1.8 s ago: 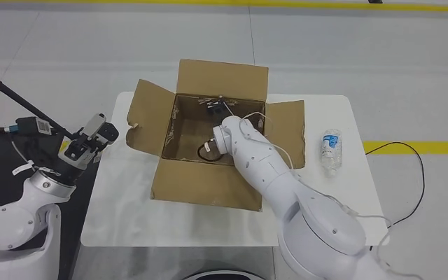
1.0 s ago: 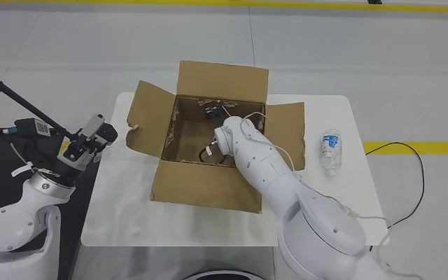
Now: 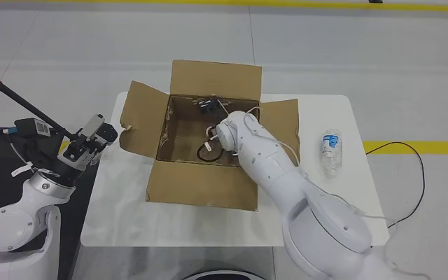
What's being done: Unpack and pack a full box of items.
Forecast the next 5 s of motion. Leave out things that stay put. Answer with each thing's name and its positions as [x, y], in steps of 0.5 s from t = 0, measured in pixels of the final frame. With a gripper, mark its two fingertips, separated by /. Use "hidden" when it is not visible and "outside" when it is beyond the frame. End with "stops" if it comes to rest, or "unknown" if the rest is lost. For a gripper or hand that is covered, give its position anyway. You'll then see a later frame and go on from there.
small white tape roll: [212, 132] [211, 132] [210, 132] [268, 117] [305, 131] [314, 140] [309, 145] [308, 149] stops
robot's right gripper: [214, 130]/[215, 130] [197, 129]/[198, 128] [203, 130]/[204, 130] [286, 107]/[287, 107] [327, 130]/[328, 130] [317, 140]/[318, 140] [313, 144]/[314, 144] [312, 149]/[313, 149] [309, 150]/[315, 150] [307, 144]/[320, 144] [301, 116]/[324, 113]

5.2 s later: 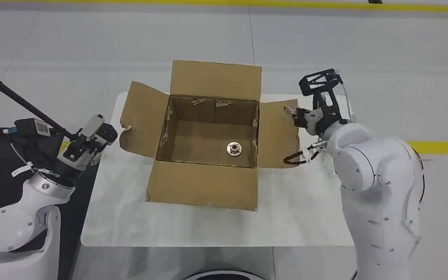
round metal flange: [234, 148] [234, 148] [234, 148] [234, 148] [234, 148] [234, 148] [234, 148] [234, 148] [233, 147] [232, 143] [224, 137]
robot's right gripper: [281, 109]/[317, 99] [225, 113]/[268, 86] [202, 127]/[238, 99] [204, 137]/[235, 106] [214, 144]/[236, 121] [222, 150]/[239, 134] [227, 154]/[239, 142] [227, 155]/[239, 143] [229, 155]/[236, 148] [228, 147]/[233, 141] [223, 140]/[228, 134]

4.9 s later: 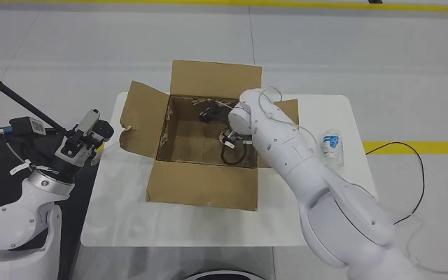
round metal flange: [226, 138] [217, 132] [227, 141] [230, 138] [232, 136] [247, 131] [303, 137] [316, 155] [313, 167] [309, 172] [308, 173]
robot's right gripper: [224, 141]/[230, 135] [215, 136]/[219, 129] [226, 146]/[230, 137] [229, 141]/[234, 131] [233, 140]/[237, 129] [240, 139]/[246, 128] [303, 140]/[312, 133] [314, 158]/[322, 153] [311, 170]/[318, 165] [307, 173]/[313, 169] [300, 179]/[324, 162]

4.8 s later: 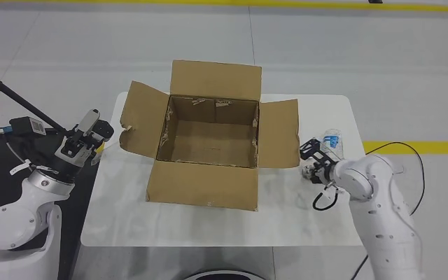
robot's left gripper: [105, 124]/[93, 112] [84, 124]/[71, 109] [112, 141]/[121, 125] [125, 140]/[131, 132] [127, 141]/[128, 139] [127, 147]/[131, 142] [109, 149]/[114, 133] [100, 141]/[91, 125] stops
robot's right gripper: [304, 177]/[317, 167] [300, 161]/[335, 143] [304, 147]/[342, 129] [302, 148]/[339, 128] [299, 147]/[336, 127] [298, 146]/[335, 124] [297, 147]/[334, 125] [306, 163]/[339, 139] [301, 178]/[326, 154] [305, 171]/[317, 160] [303, 174]/[314, 163]

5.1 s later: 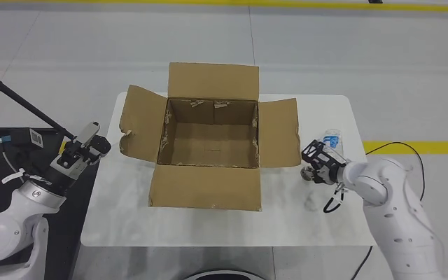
round metal flange: [308, 173] [308, 173] [308, 173] [311, 154] [316, 122] [263, 121] [210, 127] [208, 141] [211, 145] stops
robot's right gripper: [303, 174]/[313, 164] [302, 177]/[312, 166] [304, 176]/[310, 170] [309, 163]/[315, 157] [312, 123]/[321, 117] [249, 124]/[256, 114] [205, 130]/[210, 121] [204, 142]/[208, 135] [207, 147]/[211, 139] [205, 149]/[214, 133] [198, 144]/[207, 123]

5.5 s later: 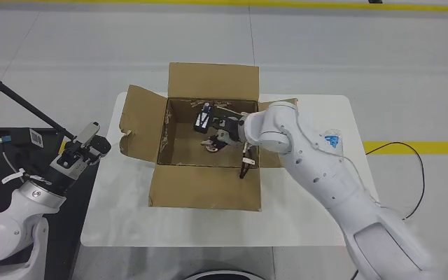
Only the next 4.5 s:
small white tape roll: hidden [308, 152] [308, 152] [308, 152] [308, 152] [308, 152] [308, 152] [292, 144] [266, 131] [239, 119]
robot's right gripper: [201, 147]/[210, 120] [287, 129]/[313, 105] [314, 144]/[333, 128] [310, 145]/[322, 134] [308, 149]/[318, 139] [307, 152]/[315, 143] [306, 153]/[312, 146] [309, 141]/[309, 140] [305, 99]/[306, 98] [243, 107]/[244, 107]

